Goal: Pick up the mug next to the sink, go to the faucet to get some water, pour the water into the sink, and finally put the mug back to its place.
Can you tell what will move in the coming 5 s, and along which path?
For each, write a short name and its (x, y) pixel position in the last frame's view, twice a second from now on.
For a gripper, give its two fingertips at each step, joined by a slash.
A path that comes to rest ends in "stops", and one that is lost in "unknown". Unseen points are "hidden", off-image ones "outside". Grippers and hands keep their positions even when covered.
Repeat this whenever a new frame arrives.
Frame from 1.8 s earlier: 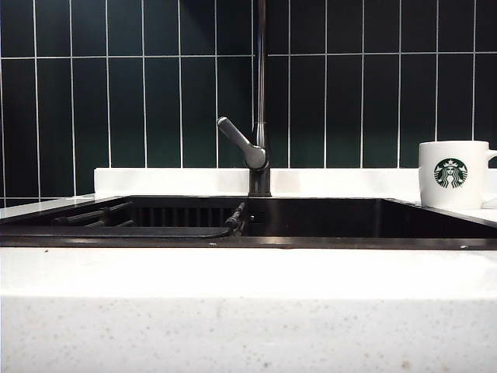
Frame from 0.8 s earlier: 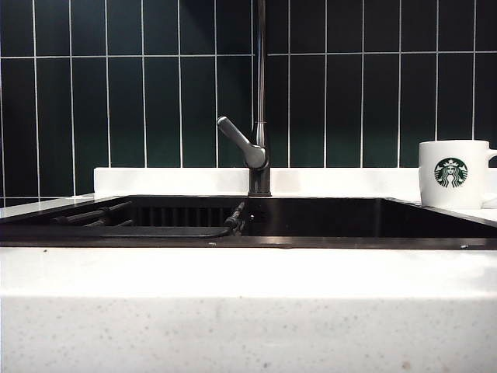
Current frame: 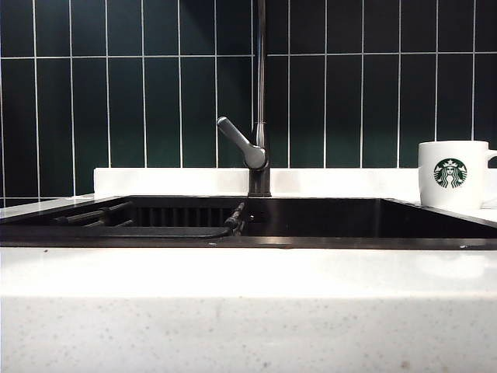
robot's left gripper: outside outside (119, 39)/(126, 38) (145, 80)/(155, 79) (150, 93)/(160, 93) (163, 110)/(172, 109) (162, 111)/(171, 111) (163, 113)/(172, 113) (164, 115)/(173, 114) stops
robot's right gripper: outside outside outside outside outside (490, 159)/outside outside (495, 181)/outside (495, 185)/outside outside outside

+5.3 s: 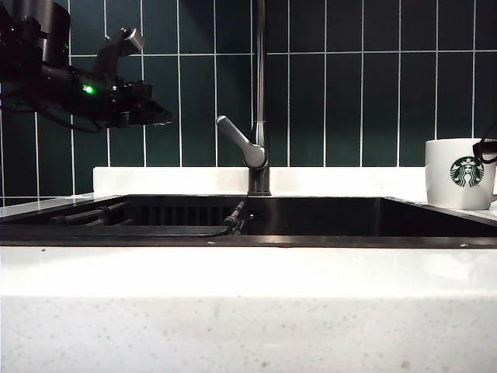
white Starbucks mug: (462, 174) (455, 133) (382, 88) (306, 72) (271, 59) (263, 42) (262, 40) (262, 44) stops
robot's left gripper: (166, 117)/(174, 116) (173, 110)/(181, 109) (192, 110)/(199, 109) (207, 117)/(212, 115) (223, 120)/(228, 117) (227, 119)/(231, 116) (233, 108)/(235, 103) (228, 102)/(234, 99) (228, 122)/(233, 120) (232, 125)/(235, 122) (228, 129)/(233, 127)
robot's right gripper: outside outside (419, 90)/(425, 91) (334, 77)/(340, 78) (298, 60)/(303, 62) (292, 48)/(296, 50) (290, 52)/(295, 54) (290, 57)/(295, 59) stops

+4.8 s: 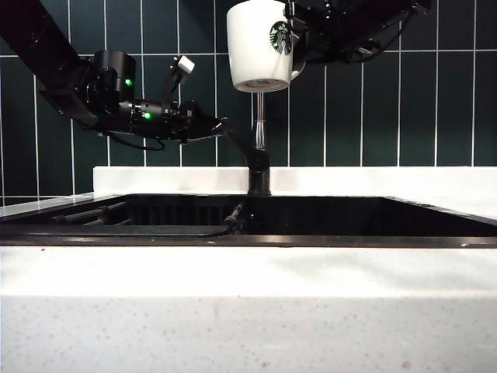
white Starbucks mug: (262, 46) (262, 48) (262, 51) (278, 64) (318, 96) (355, 124) (365, 121) (356, 114) (348, 108) (350, 103) (349, 109)
robot's left gripper: (228, 129)/(234, 127) (227, 129)/(233, 127) (227, 129)/(233, 127) (225, 128)/(230, 127) (196, 69)/(201, 67) (190, 46)/(196, 43) (181, 34)/(182, 33) (154, 39)/(155, 39) (118, 29)/(118, 29) (70, 32)/(71, 32) (37, 50)/(38, 50)
robot's right gripper: (289, 58)/(294, 60) (289, 60)/(294, 61) (290, 61)/(294, 63) (291, 63)/(294, 64) (341, 81)/(344, 80) (354, 93)/(355, 91) (354, 90)/(354, 87) (331, 75)/(330, 72) (328, 73)/(327, 69) (353, 71)/(354, 69) (367, 92)/(370, 91)

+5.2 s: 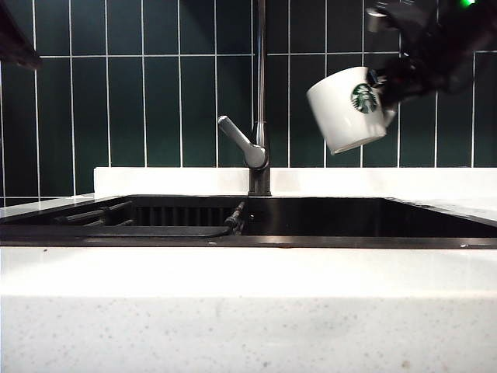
white Starbucks mug: (349, 110) (396, 123) (435, 148) (451, 167) (456, 172) (460, 174) stops
robot's left gripper: (37, 56)/(38, 56) (36, 70)/(37, 70) (37, 71)/(38, 71) (37, 71)/(38, 71) (37, 71)/(38, 71) (37, 71)/(38, 71) (37, 72)/(38, 72) (16, 59)/(17, 59) outside outside outside
robot's right gripper: (378, 101)/(381, 100) (451, 131)/(455, 131) outside outside outside outside outside outside outside (469, 70)/(475, 71) outside

